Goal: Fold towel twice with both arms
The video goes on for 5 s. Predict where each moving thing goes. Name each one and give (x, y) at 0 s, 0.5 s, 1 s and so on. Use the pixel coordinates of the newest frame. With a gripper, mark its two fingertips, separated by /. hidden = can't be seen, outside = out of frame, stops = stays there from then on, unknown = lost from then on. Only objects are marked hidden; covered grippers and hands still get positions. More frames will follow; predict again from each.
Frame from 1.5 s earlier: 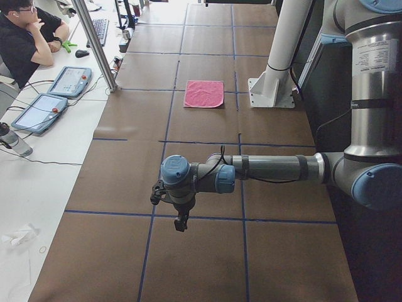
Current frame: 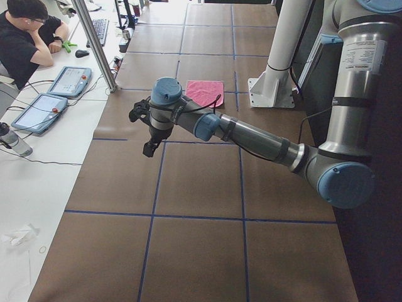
robot's left gripper: (151, 158)/(165, 141) (168, 134)/(177, 119) (188, 115)/(191, 101) (204, 108)/(204, 96) (209, 105)/(207, 97) (215, 109)/(213, 101) (220, 110)/(219, 103) (224, 109)/(223, 103) (222, 106)/(221, 103) (217, 107)/(216, 103) (219, 107)/(218, 104)
robot's right gripper: (191, 2)/outside (191, 13)/(188, 10) (195, 33)/(195, 29) (202, 52)/(202, 47) (205, 64)/(207, 59) (209, 70)/(211, 64) (211, 71)/(213, 66) stops

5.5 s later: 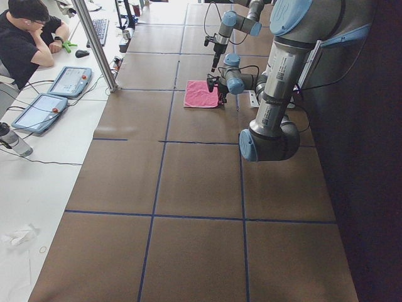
robot's right gripper: (213, 73)/(215, 67) (216, 76)/(218, 71) (219, 82)/(222, 77) (221, 83)/(224, 79) stops

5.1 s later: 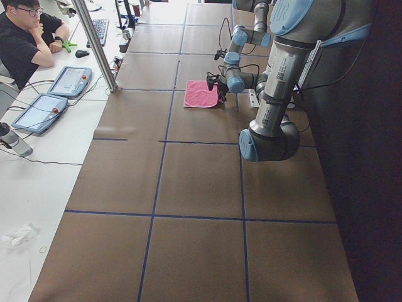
pink and grey towel: (204, 94) (204, 94) (204, 94) (204, 94) (207, 91) (210, 88) (209, 89) (207, 91) (206, 92) stops
robot's left gripper: (218, 103)/(218, 103) (218, 103)/(218, 103) (218, 104)/(218, 103) (218, 103)/(218, 103) (220, 96)/(220, 96) (223, 87)/(223, 87) (216, 91)/(216, 91) (211, 97)/(211, 97) (204, 97)/(204, 97) (191, 101)/(190, 95) (192, 102)/(192, 91)
robot's right gripper: (222, 84)/(223, 82) (222, 85)/(223, 82) (222, 85)/(223, 83) (222, 83)/(222, 83) (222, 75)/(222, 75) (224, 65)/(224, 65) (218, 68)/(218, 68) (209, 73)/(209, 73) (203, 75)/(204, 74) (191, 75)/(194, 71) (186, 69)/(190, 61)

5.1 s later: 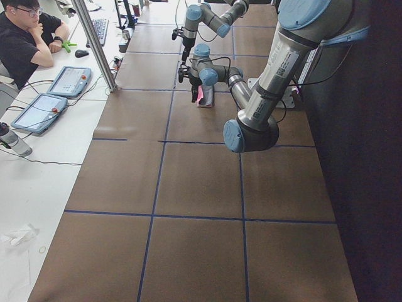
pink and grey towel: (205, 94) (205, 94) (205, 94) (205, 94) (204, 93) (203, 93) (202, 92) (202, 90) (202, 87) (202, 85) (203, 84)
robot's left gripper: (194, 102)/(193, 92) (201, 106)/(201, 95) (208, 106)/(207, 96) (210, 108)/(209, 98) (210, 108)/(210, 101) (210, 104)/(210, 103) (210, 99)/(210, 99) (210, 92)/(210, 92) (207, 80)/(207, 80) (208, 74)/(208, 74) (209, 74)/(208, 70)
robot's right gripper: (185, 66)/(188, 58) (186, 56)/(188, 49) (186, 54)/(187, 47) (186, 54)/(187, 47) (186, 54)/(188, 47) (186, 54)/(188, 47) (186, 54)/(188, 47) (186, 54)/(187, 47) (184, 48)/(185, 41) (183, 41)/(184, 34) (183, 40)/(184, 33)

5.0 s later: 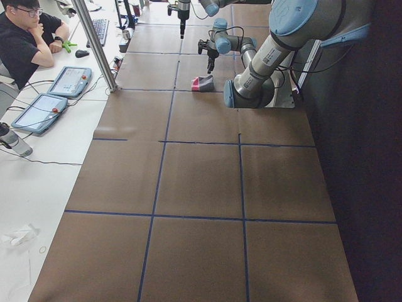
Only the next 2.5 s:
robot's left gripper: (209, 74)/(209, 71) (200, 75)/(202, 66) (182, 99)/(188, 89) (161, 142)/(172, 129) (175, 191)/(183, 172) (190, 216)/(196, 194)
robot's right gripper: (183, 40)/(184, 33) (182, 36)/(182, 29) (186, 24)/(184, 18) (194, 12)/(192, 6) (203, 7)/(203, 1) (206, 6)/(206, 1)

